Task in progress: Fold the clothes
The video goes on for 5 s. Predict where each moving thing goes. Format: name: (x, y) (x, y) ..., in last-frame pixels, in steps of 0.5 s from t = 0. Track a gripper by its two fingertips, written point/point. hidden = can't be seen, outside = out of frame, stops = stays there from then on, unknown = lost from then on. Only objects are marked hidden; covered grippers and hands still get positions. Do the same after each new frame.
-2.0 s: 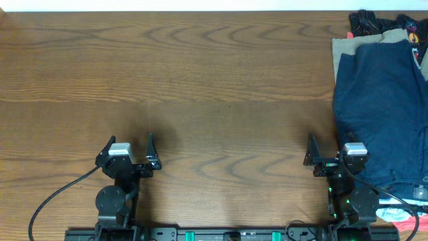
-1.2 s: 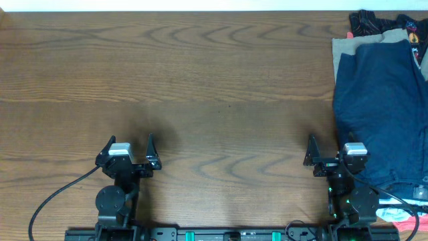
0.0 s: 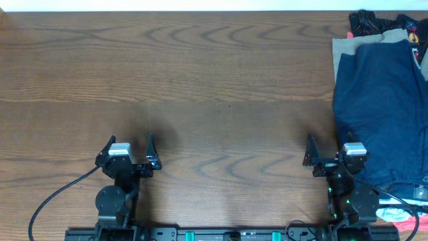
navy blue shorts: (384, 119) (384, 119) (384, 119) (384, 119) (384, 119) (384, 118) (363, 113) (352, 111) (351, 111) (351, 111) (350, 105)
robot's left gripper: (115, 137)/(151, 136) (119, 141)/(153, 139) (117, 138)/(153, 135) (124, 141)/(157, 138) stops
robot's right gripper: (310, 135)/(346, 133) (319, 128)/(356, 129) (315, 96)/(350, 97) (320, 87)/(347, 89) (335, 96)/(350, 100) (341, 91)/(341, 91) (283, 71)/(284, 71) (216, 87)/(231, 83) (266, 119)/(287, 118) (276, 129)/(297, 128) (282, 106)/(282, 106)

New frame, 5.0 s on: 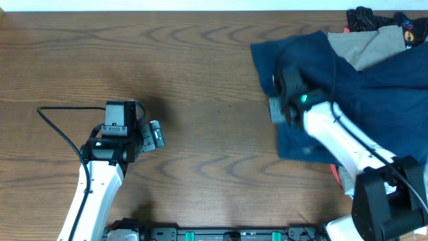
navy blue shorts: (350, 105) (303, 109) (292, 110) (292, 110) (257, 108) (222, 107) (211, 104) (209, 104) (197, 99) (186, 96) (182, 96)
robot's left gripper: (125, 141)/(157, 133) (125, 141)/(157, 133) (143, 143)/(172, 133) (179, 149)/(205, 141) (225, 156)/(226, 156) (149, 113)/(150, 113) (122, 134)/(147, 114) (165, 164)/(190, 148) (169, 148)/(170, 148) (129, 153)/(149, 130) (143, 178)/(161, 151)
robot's right gripper: (282, 106)/(282, 106) (224, 110)/(227, 109) (228, 114)/(258, 104) (278, 104)/(310, 104) (292, 104)/(325, 106) (290, 104)/(322, 107) (288, 104)/(319, 107) (287, 104)/(319, 107) (287, 104)/(319, 107) (279, 107)/(309, 112) (276, 125)/(301, 141)

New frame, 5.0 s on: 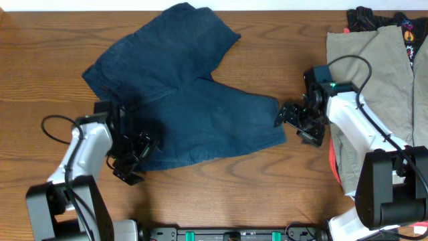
navy blue shorts: (182, 96) (182, 96) (182, 96) (182, 96) (186, 97) (200, 102) (206, 96) (207, 83) (205, 81) (192, 84) (191, 84)
robot's left gripper: (143, 178)/(161, 151) (143, 174)/(153, 157) (145, 171)/(149, 164) (145, 172)/(149, 165) (158, 173)/(159, 172) (183, 188)/(183, 187) (179, 168)/(180, 167) (151, 125)/(151, 124) (133, 106)/(134, 105) (122, 119)/(132, 98) (125, 143)/(137, 121)
robot's right gripper: (276, 125)/(301, 141) (264, 128)/(280, 140) (259, 131)/(279, 147) (266, 134)/(275, 141) (285, 139)/(285, 139) (318, 136)/(318, 136) (325, 89)/(325, 89) (290, 38)/(290, 38) (254, 23)/(254, 23) (223, 43)/(249, 36) (250, 59)/(277, 56)

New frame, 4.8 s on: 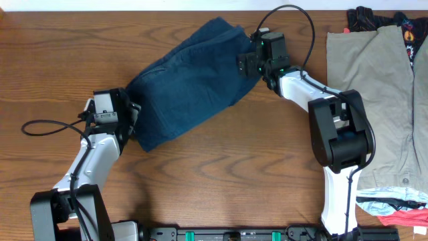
navy blue shorts: (191, 84) (191, 84) (211, 91) (230, 96) (230, 96) (230, 96) (230, 96) (230, 96) (230, 96) (234, 99) (228, 102)
robot's left gripper: (120, 128)/(131, 106) (127, 153)/(140, 132) (127, 157)/(140, 136) (127, 163)/(142, 142) (127, 163)/(142, 142) (127, 163)/(142, 142) (127, 163)/(142, 142) (134, 140)/(155, 121) (140, 122)/(164, 108) (169, 112)/(177, 109) (164, 125)/(165, 125)
robot's right gripper: (238, 59)/(264, 55) (256, 59)/(283, 57) (273, 75)/(273, 75) (301, 102)/(319, 104) (283, 69)/(306, 67) (277, 73)/(292, 65) (278, 43)/(278, 43) (265, 69)/(273, 65) (272, 79)/(281, 76) (272, 94)/(283, 92) (267, 96)/(267, 96)

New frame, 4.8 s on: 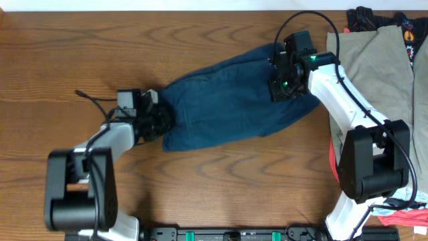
navy blue shorts: (237, 100) (214, 105) (197, 109) (191, 110) (196, 108) (198, 109) (195, 114) (198, 116) (203, 116) (204, 116) (195, 113)
robot's left gripper: (173, 121)/(174, 121) (158, 115)/(159, 114) (156, 102)/(156, 102) (156, 101)/(157, 100) (158, 102)/(158, 102) (157, 97)/(158, 97) (186, 97)/(186, 97) (206, 100)/(209, 99) (194, 103)/(206, 99) (156, 118)/(176, 108) (170, 111)/(170, 111)
robot's right gripper: (274, 94)/(274, 94) (245, 107)/(245, 107) (199, 140)/(199, 140) (192, 141)/(192, 141) (247, 89)/(250, 88) (252, 103)/(253, 103) (231, 125)/(232, 125) (231, 135)/(231, 135) (277, 107)/(280, 106) (273, 98)/(277, 97) (270, 99)/(274, 98)

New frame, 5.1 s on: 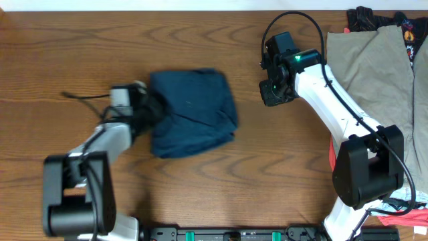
navy blue shorts: (192, 112) (128, 116) (98, 118) (98, 118) (95, 116) (75, 109) (68, 107) stops
robot's left gripper: (162, 108)/(162, 108) (69, 121)/(72, 114) (65, 147)/(74, 119) (116, 132)/(140, 115) (140, 134)/(166, 123) (109, 116)/(134, 102) (133, 121)/(161, 114) (131, 148)/(163, 141) (119, 146)/(154, 141) (114, 150)/(151, 147) (114, 150)/(151, 147)
robot's right gripper: (270, 99)/(274, 98) (270, 99)/(274, 98) (269, 99)/(273, 98) (274, 94)/(279, 94) (272, 95)/(278, 94) (272, 94)/(278, 94) (266, 89)/(294, 89) (293, 95)/(322, 102) (312, 88)/(344, 92) (318, 116)/(353, 119) (306, 126)/(341, 126)

